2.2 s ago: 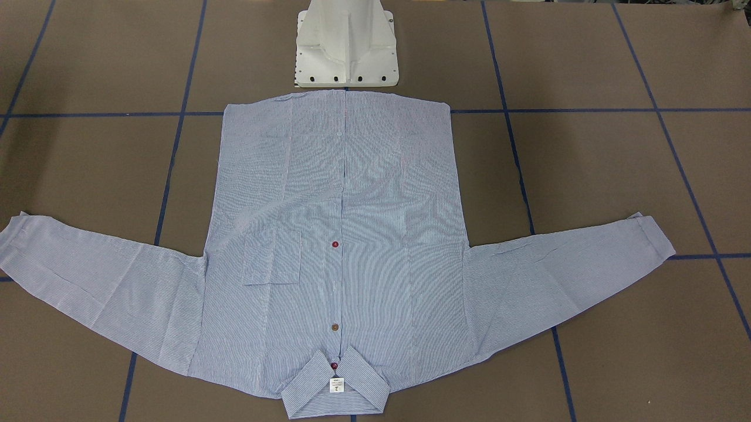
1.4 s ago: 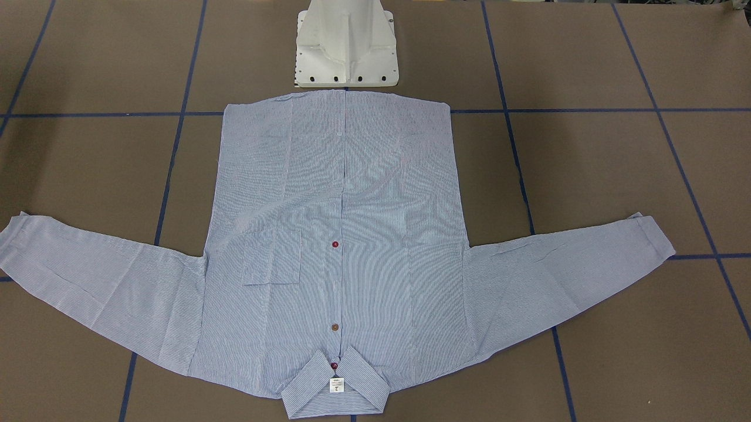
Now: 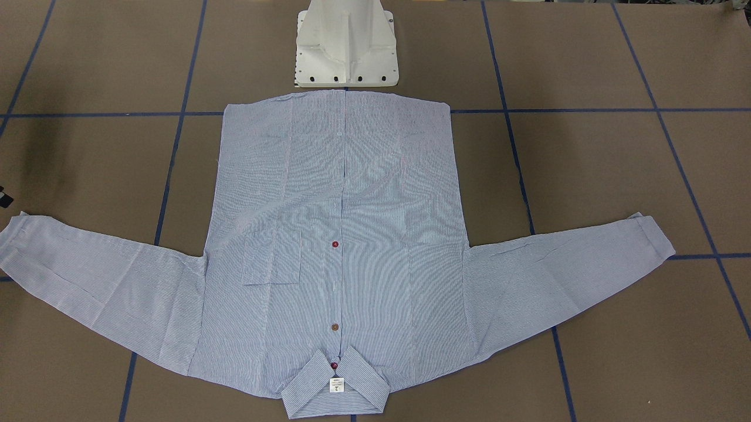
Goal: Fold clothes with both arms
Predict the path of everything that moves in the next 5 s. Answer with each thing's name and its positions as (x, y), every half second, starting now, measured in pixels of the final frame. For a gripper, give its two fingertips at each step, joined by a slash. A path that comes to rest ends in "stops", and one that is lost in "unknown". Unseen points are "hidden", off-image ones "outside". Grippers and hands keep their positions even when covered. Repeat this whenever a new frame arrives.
light blue striped shirt: (338, 257) (338, 257) (338, 257) (338, 257) (338, 257) (339, 257) (340, 257) (345, 256) (359, 254) (366, 252) (370, 251)
robot's right gripper: (10, 201)/outside (20, 217)/outside (35, 218)/(10, 207) (34, 221)/(13, 210) (33, 223)/(16, 214) (25, 221)/(25, 221) (27, 223)/(27, 223) (115, 242)/(115, 242) (235, 257)/(235, 257) (342, 270)/(342, 270) (408, 261)/(408, 261)

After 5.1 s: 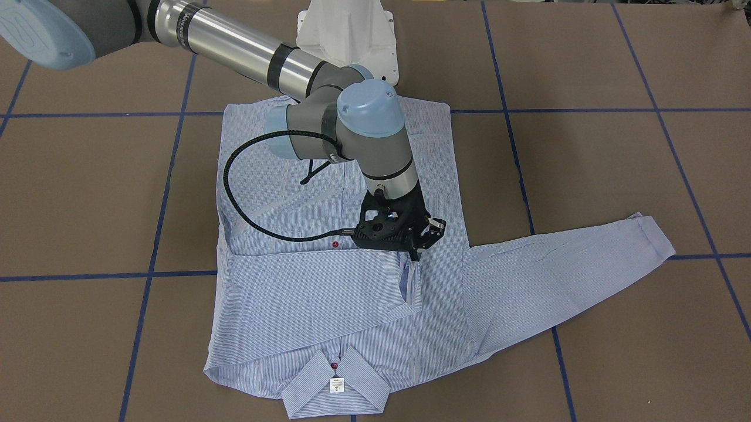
light blue striped shirt: (371, 251) (371, 251) (371, 251) (371, 251) (371, 251) (371, 251) (371, 251) (365, 251) (357, 250) (348, 250) (343, 249)
robot's left gripper: outside outside (740, 207)/(693, 194) (680, 228)/(645, 224) (672, 232)/(646, 231) (663, 225)/(642, 224) (655, 223)/(640, 222) (631, 223)/(631, 223) (576, 240)/(576, 240) (432, 228)/(432, 228) (318, 198)/(318, 198)
robot's right gripper: (413, 260)/(413, 260) (423, 264)/(406, 262) (422, 266)/(379, 255) (341, 274)/(301, 259) (265, 272)/(224, 259) (250, 274)/(209, 262) (248, 275)/(207, 263) (240, 273)/(199, 261) (197, 277)/(157, 265) (140, 283)/(99, 272) (118, 283)/(77, 271)

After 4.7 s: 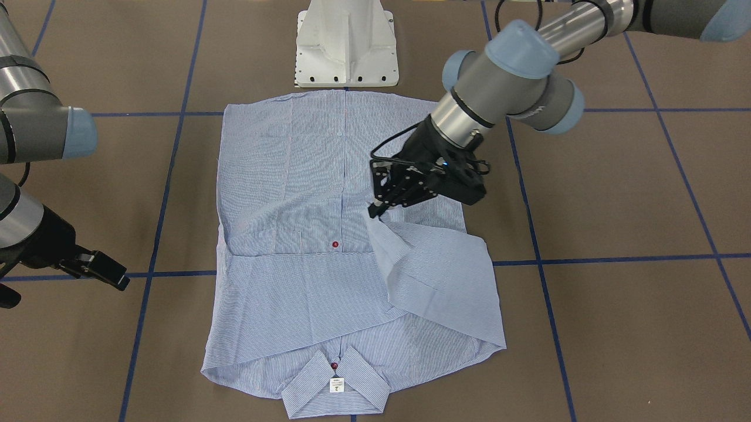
robot's left gripper: (378, 216)/(378, 216) (301, 191)/(300, 190) (276, 190)/(276, 190) (268, 199)/(260, 198) (260, 185)/(225, 176) (326, 156)/(289, 142) (362, 150)/(326, 133) (381, 156)/(346, 139) (389, 151)/(353, 134) (396, 148)/(360, 132) (397, 148)/(361, 132)
robot's right gripper: (126, 284)/(85, 272) (116, 283)/(75, 271) (112, 285)/(70, 273) (110, 285)/(69, 273) (108, 278)/(68, 266) (133, 226)/(99, 212) (197, 164)/(171, 149) (224, 127)/(203, 114) (233, 118)/(214, 106) (240, 121)/(224, 110) (237, 117)/(232, 113)

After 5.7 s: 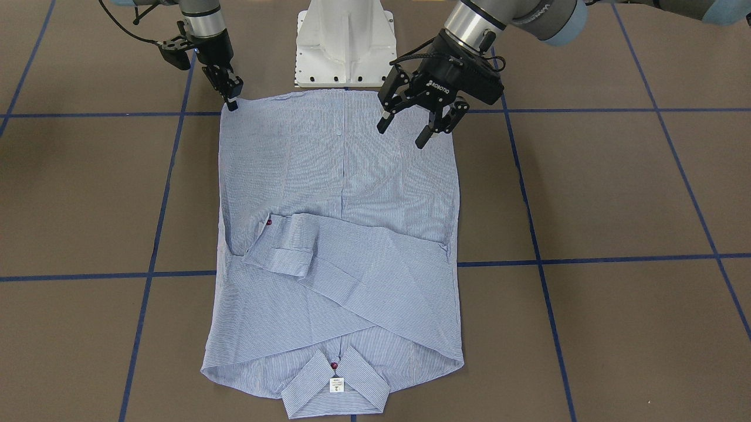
robot's left gripper: (426, 143)/(392, 131) (435, 130)/(405, 123) (436, 121)/(407, 117) (445, 116)/(417, 116) (457, 117)/(432, 119) (452, 110)/(430, 114) (452, 112)/(432, 116) (452, 110)/(435, 114) (448, 106)/(435, 110) (448, 104)/(444, 105) (450, 101)/(450, 101)

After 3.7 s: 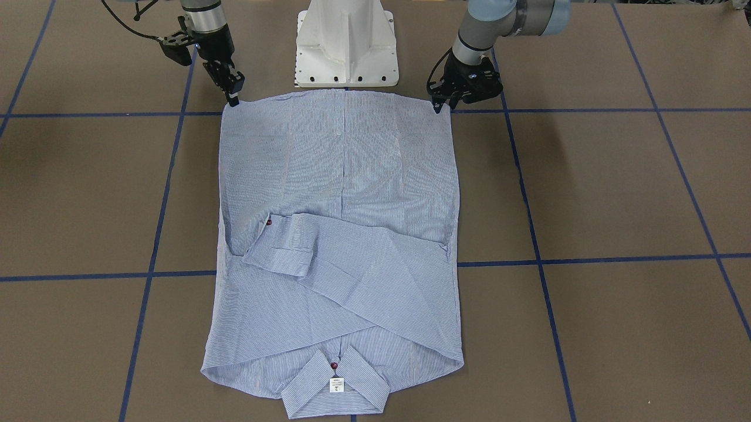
robot's left gripper: (451, 109)/(436, 113) (446, 105)/(437, 108) (450, 101)/(450, 101) (450, 100)/(448, 101) (451, 101)/(443, 102) (450, 104)/(443, 105) (451, 105)/(443, 106) (451, 106)/(442, 107) (451, 108)/(443, 109) (446, 109)/(446, 109) (433, 88)/(433, 88)

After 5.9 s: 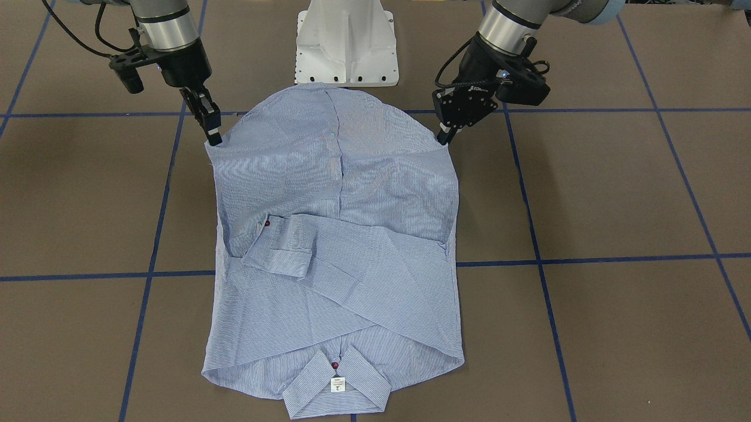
light blue striped shirt: (336, 251) (336, 276) (337, 300) stops
robot's left gripper: (441, 142)/(441, 142) (473, 184)/(472, 184) (488, 215)/(488, 215) (484, 272)/(484, 272) (481, 317)/(481, 317) (494, 333)/(493, 333) (501, 331)/(483, 337) (507, 315)/(468, 323) (511, 305)/(472, 311) (513, 304)/(475, 310) (523, 300)/(485, 305)
robot's right gripper: (217, 143)/(217, 143) (187, 198)/(187, 198) (174, 251)/(174, 251) (184, 328)/(184, 327) (187, 361)/(187, 360) (198, 363)/(197, 360) (209, 376)/(193, 348) (204, 329)/(186, 301) (202, 256)/(185, 232) (214, 243)/(197, 221) (219, 244)/(205, 226)

